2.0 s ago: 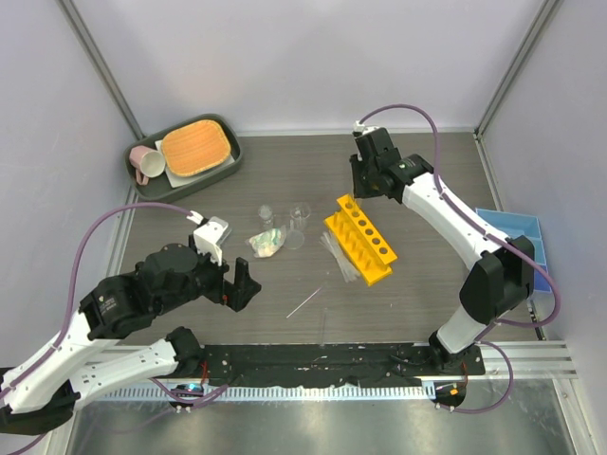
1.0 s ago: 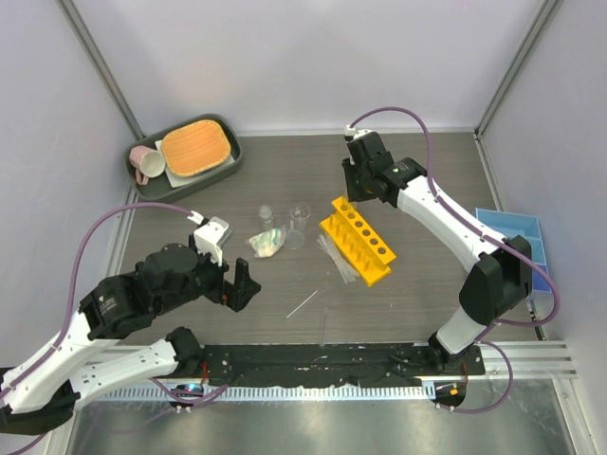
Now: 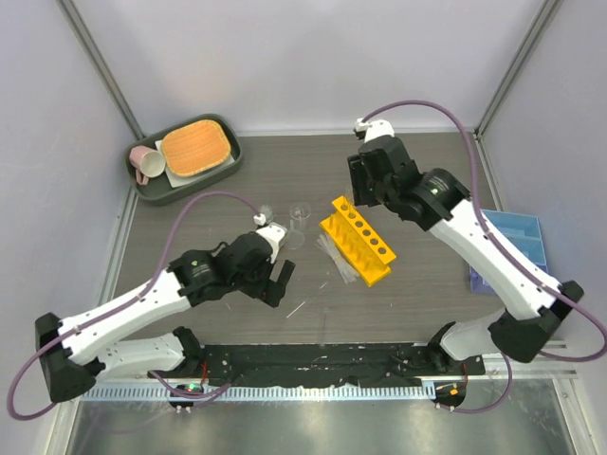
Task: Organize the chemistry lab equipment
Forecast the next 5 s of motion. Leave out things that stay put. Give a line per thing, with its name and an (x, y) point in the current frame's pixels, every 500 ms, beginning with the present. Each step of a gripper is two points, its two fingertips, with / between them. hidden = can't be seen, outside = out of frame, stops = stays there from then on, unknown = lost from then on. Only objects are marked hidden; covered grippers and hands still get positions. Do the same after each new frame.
clear glass test tube: (303, 303) (303, 303) hidden hidden hidden (316, 303) (318, 326) (319, 326) (320, 326) (319, 326) (321, 320)
robot's left gripper: (252, 275)/(283, 292) (274, 283)/(301, 299) (284, 296)/(307, 311) (295, 300)/(300, 303) (288, 302)/(290, 304) (307, 310)/(309, 312) (310, 333)/(311, 335) stops
robot's right gripper: (357, 189)/(374, 185) (368, 216)/(384, 211) (367, 223)/(384, 218) (367, 225)/(382, 219) (365, 225)/(380, 220) (351, 256)/(364, 248) (352, 289)/(360, 280) (342, 296)/(349, 289) (338, 301)/(343, 294) (337, 304)/(341, 299) (338, 304)/(340, 302)

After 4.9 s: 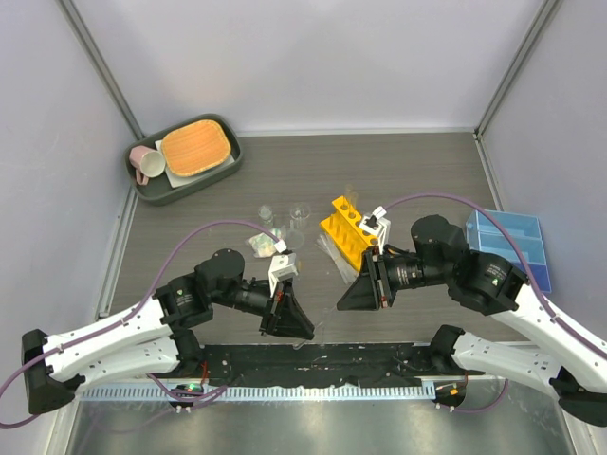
clear glass test tube: (319, 326) (332, 293) (345, 260) (364, 227) (370, 205) (368, 203) (368, 207) (363, 210) (357, 211) stops
robot's left gripper: (312, 332)/(312, 334) (310, 313)/(313, 342) (274, 274)/(300, 293) (256, 274)/(287, 291) (247, 276)/(278, 293) stops
robot's right gripper: (338, 305)/(340, 302) (337, 302)/(339, 299) (336, 266)/(341, 264) (373, 215)/(379, 214) (371, 199)/(377, 198) (370, 192)/(376, 192) (370, 199)/(376, 198) (365, 208)/(371, 207) (359, 214)/(365, 213) stops

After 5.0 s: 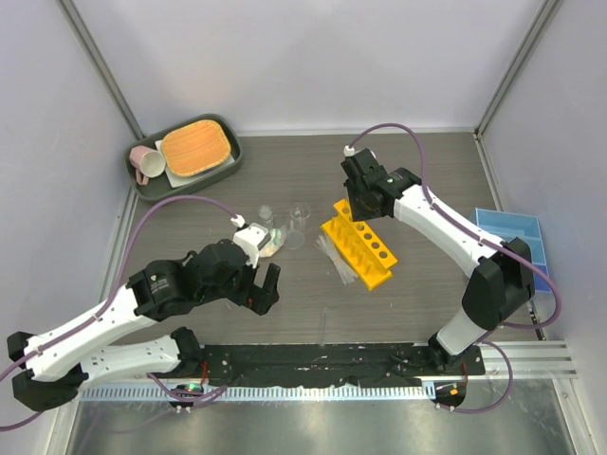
clear glass test tube: (323, 326) (323, 326) (323, 326) hidden hidden hidden hidden (313, 318) (320, 327) (325, 329) (322, 324)
robot's left gripper: (246, 278)/(277, 296) (259, 281)/(290, 298) (282, 306)/(315, 318) (300, 323)/(333, 327) (310, 333)/(330, 334) (317, 333)/(320, 334) (308, 329)/(312, 331) (305, 321)/(308, 324) (314, 333)/(315, 337) (321, 332)/(321, 336) (320, 329)/(320, 333)
robot's right gripper: (357, 217)/(364, 215) (361, 216)/(382, 212) (367, 229)/(390, 224) (375, 239)/(398, 233) (376, 243)/(398, 237) (375, 244)/(396, 238) (369, 249)/(389, 243) (351, 269)/(367, 261) (344, 301)/(350, 291) (342, 318)/(345, 308) (336, 322)/(339, 312)

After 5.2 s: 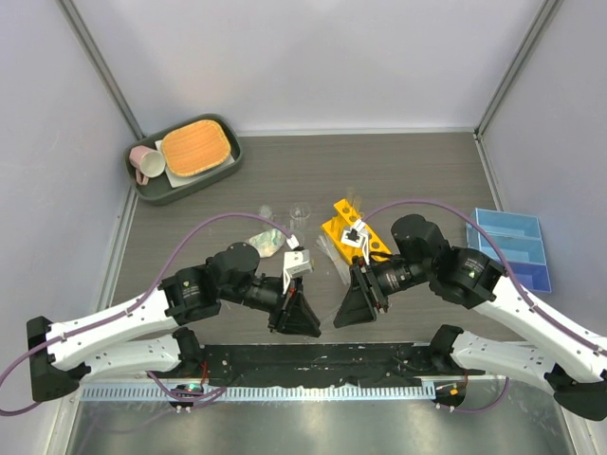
clear glass test tube: (322, 322) (322, 321) (322, 319) (322, 315) (335, 284) (356, 246) (368, 226) (369, 226) (368, 225) (367, 229) (365, 234)
robot's left gripper: (319, 327)/(319, 331) (318, 327)/(319, 331) (318, 327)/(318, 331) (313, 310)/(319, 340) (290, 295)/(308, 322) (274, 294)/(293, 320) (270, 299)/(288, 324) (268, 301)/(286, 326) (268, 302)/(287, 326) stops
robot's right gripper: (335, 322)/(337, 315) (332, 321)/(335, 314) (332, 316)/(334, 311) (332, 312)/(334, 307) (335, 277)/(341, 273) (370, 235)/(379, 233) (370, 222)/(378, 220) (371, 223)/(379, 222) (368, 224)/(376, 222) (366, 231)/(373, 230) (363, 238)/(371, 237)

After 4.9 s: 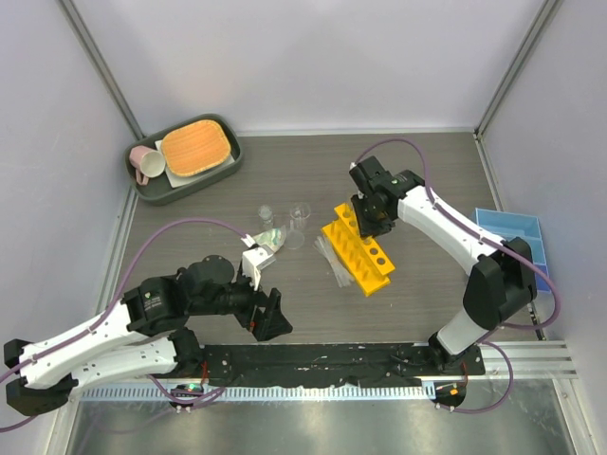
yellow test tube rack: (358, 248) (358, 249) (358, 249) (358, 249) (358, 249) (358, 249) (357, 249) (357, 249) (356, 249) (367, 231) (383, 206)
robot's right gripper: (364, 237)/(372, 236) (363, 241)/(370, 239) (360, 242)/(371, 240) (362, 241)/(374, 239) (352, 248)/(365, 243) (353, 267)/(365, 262) (349, 264)/(361, 259) (352, 262)/(358, 260) (355, 261)/(357, 260) (368, 243)/(371, 242) (385, 212)/(388, 212)

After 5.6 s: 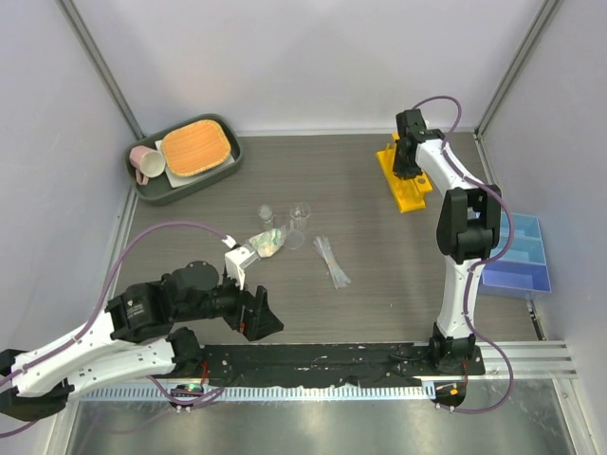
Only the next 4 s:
robot's left gripper: (261, 305)/(283, 325) (262, 306)/(285, 325) (261, 305)/(283, 325) (259, 306)/(281, 325) (255, 307)/(278, 326) (246, 312)/(266, 330) (249, 311)/(272, 328) stops
robot's right gripper: (403, 179)/(406, 179) (399, 189)/(409, 191) (401, 192)/(412, 193) (404, 175)/(415, 177) (453, 191)/(469, 196) (478, 217)/(496, 232) (493, 228)/(505, 245) (489, 233)/(499, 249) (491, 240)/(492, 242)

